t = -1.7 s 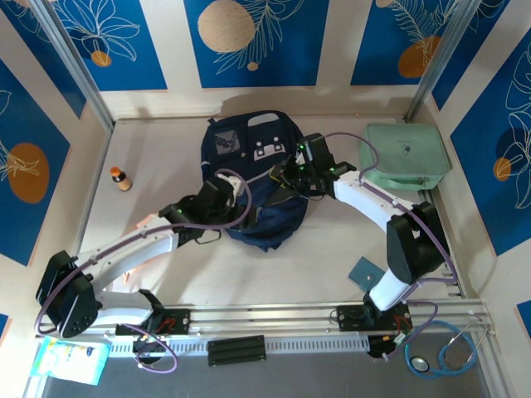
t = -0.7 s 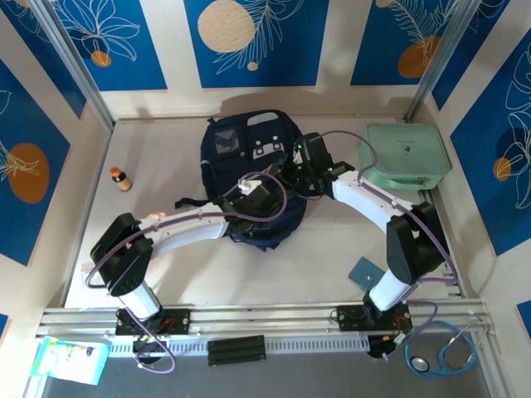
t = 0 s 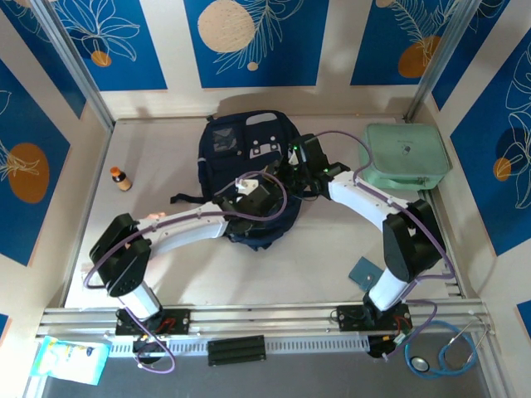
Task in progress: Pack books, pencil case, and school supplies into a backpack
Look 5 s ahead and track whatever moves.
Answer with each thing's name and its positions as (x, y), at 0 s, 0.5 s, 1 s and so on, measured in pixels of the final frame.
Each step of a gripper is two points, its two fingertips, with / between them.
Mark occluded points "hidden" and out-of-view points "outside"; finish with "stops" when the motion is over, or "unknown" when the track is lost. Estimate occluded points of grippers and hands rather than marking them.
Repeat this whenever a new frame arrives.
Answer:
navy blue backpack: (251, 176) (251, 176) (251, 176) (251, 176) (255, 178) (260, 179) (265, 180) (267, 180) (268, 179) (265, 176) (262, 173)
left gripper: (280, 210)/(278, 216) (278, 210)/(276, 216) (279, 211)/(276, 216) (263, 217)/(260, 221) (244, 218)/(241, 221) (238, 217)/(236, 221) (253, 218)/(251, 221) (253, 221)/(251, 223) (243, 204)/(241, 207) (231, 189)/(229, 193) (206, 194)/(203, 200)
right gripper: (266, 171)/(270, 177) (266, 171)/(270, 177) (265, 171)/(270, 177) (268, 171)/(273, 178) (277, 172)/(285, 183) (281, 177)/(292, 192) (278, 187)/(289, 204) (285, 187)/(292, 200) (289, 185)/(296, 197) (282, 182)/(291, 196) (287, 182)/(300, 197)

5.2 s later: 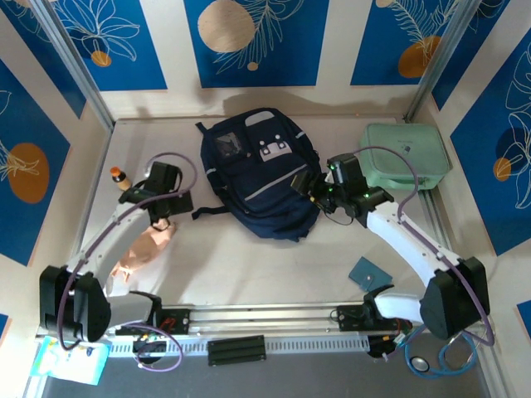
pink fabric pencil case: (145, 243) (147, 241) (180, 232) (183, 228) (189, 230) (194, 221) (197, 204) (202, 188) (215, 180) (228, 172) (298, 172)
left gripper: (192, 200)/(189, 206) (179, 214)/(169, 232) (207, 206)/(193, 226) (202, 184)/(197, 196) (194, 204)/(187, 215) (187, 207)/(183, 216) (182, 197)/(181, 205) (180, 188)/(181, 195) (190, 179)/(188, 193) (200, 170)/(195, 192) (262, 184)/(256, 195)
right gripper: (293, 182)/(309, 197) (289, 187)/(305, 201) (280, 188)/(297, 203) (245, 195)/(259, 206) (231, 197)/(248, 208) (225, 194)/(243, 206) (225, 189)/(241, 202) (225, 184)/(240, 197) (228, 180)/(238, 189) (231, 176)/(237, 182) (300, 176)/(305, 183)

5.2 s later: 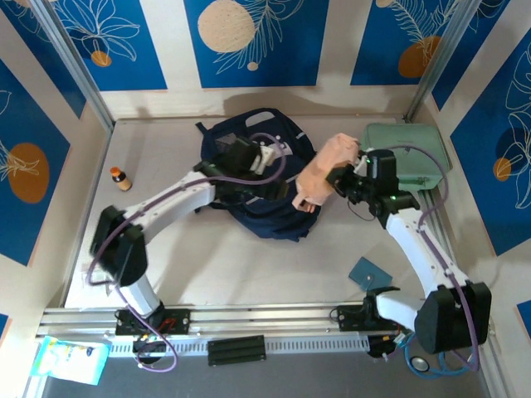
navy blue backpack: (261, 172) (261, 172) (261, 172) (261, 172) (263, 174) (266, 179) (270, 184) (270, 185) stops
pink fabric pencil case: (326, 172) (350, 190) (339, 190) (328, 191) hidden hidden hidden hidden hidden hidden hidden
left gripper: (287, 190)/(280, 196) (296, 206)/(290, 206) (289, 195)/(285, 196) (282, 184)/(279, 186) (280, 176)/(278, 179) (282, 171)/(279, 174) (283, 166)/(280, 169) (283, 164)/(280, 168) (284, 168)/(282, 171) (296, 177)/(289, 181) (287, 184)/(277, 190)
right gripper: (327, 176)/(333, 183) (348, 196)/(354, 201) (339, 195)/(345, 201) (329, 194)/(335, 201) (312, 189)/(318, 196) (291, 180)/(295, 187) (269, 172)/(273, 178) (257, 168)/(263, 178) (274, 188)/(281, 203) (311, 187)/(320, 207) (329, 183)/(341, 205)

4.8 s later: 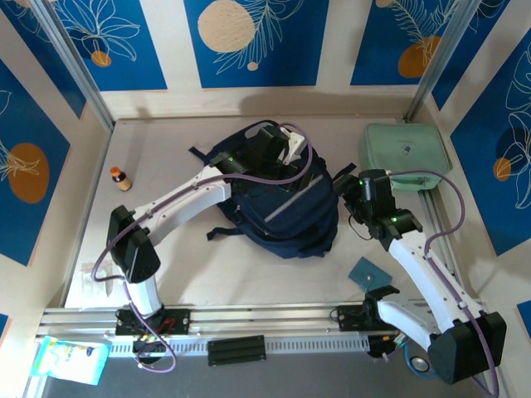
navy blue backpack: (272, 188) (273, 188) (273, 188) (273, 188) (274, 188) (265, 186) (265, 183) (264, 180) stops
left gripper: (305, 182)/(295, 187) (260, 186)/(251, 194) (231, 172)/(223, 191) (235, 176)/(224, 193) (231, 172)/(226, 188) (223, 179)/(218, 194) (225, 182)/(219, 198) (226, 185)/(221, 201) stops
right gripper: (335, 182)/(346, 205) (319, 186)/(334, 206) (304, 183)/(322, 206) (300, 187)/(317, 208) (301, 192)/(321, 212) (293, 185)/(313, 206) (276, 197)/(290, 212) (259, 209)/(266, 219) (247, 216)/(251, 222) (244, 216)/(247, 221) (241, 216)/(244, 220)

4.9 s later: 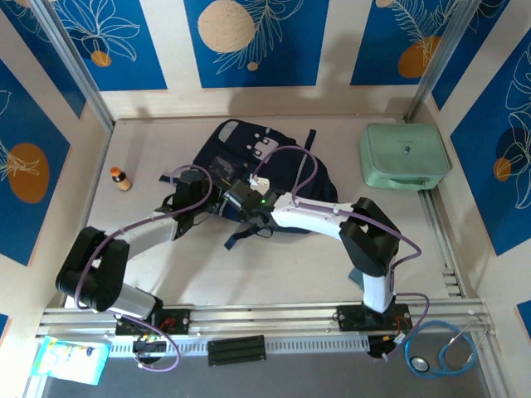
navy blue backpack: (263, 178) (263, 178) (264, 179) (264, 179) (264, 178) (263, 178) (260, 177) (251, 174) (241, 171) (236, 169) (236, 169)
left gripper: (227, 187)/(222, 203) (227, 187)/(222, 203) (227, 186)/(221, 203) (227, 185)/(220, 203) (226, 184)/(219, 201) (225, 183)/(219, 199) (224, 182)/(218, 198) (221, 187)/(215, 202) (219, 191)/(213, 206) stops
right gripper: (241, 216)/(244, 220) (241, 216)/(244, 220) (252, 223)/(255, 227) (263, 229)/(266, 232) (273, 228)/(276, 232) (283, 227)/(287, 231) (287, 225)/(292, 230) (268, 221)/(273, 225) (249, 217)/(254, 221) (244, 214)/(248, 218) (263, 207)/(266, 210)

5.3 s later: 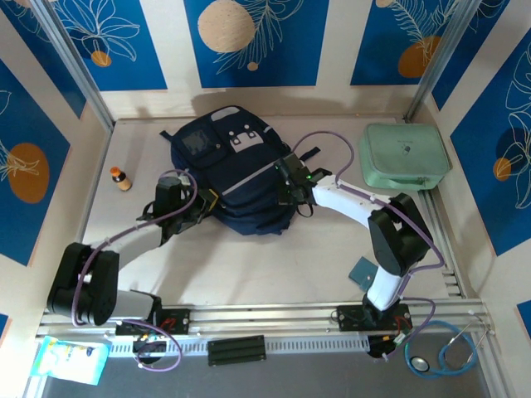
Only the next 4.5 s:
navy blue backpack: (236, 169) (246, 173) (258, 176) (255, 173) stops
left gripper: (217, 194)/(211, 208) (217, 189)/(211, 204) (210, 182)/(205, 197) (204, 188)/(198, 203) (212, 198)/(206, 215) (214, 198)/(208, 214) stops
right gripper: (278, 196)/(281, 199) (274, 216)/(278, 219) (259, 230)/(262, 233) (239, 224)/(242, 227) (239, 219)/(242, 222) (252, 214)/(255, 217) (266, 208)/(269, 211) (279, 193)/(283, 197) (285, 180)/(289, 183) (262, 176)/(274, 182)

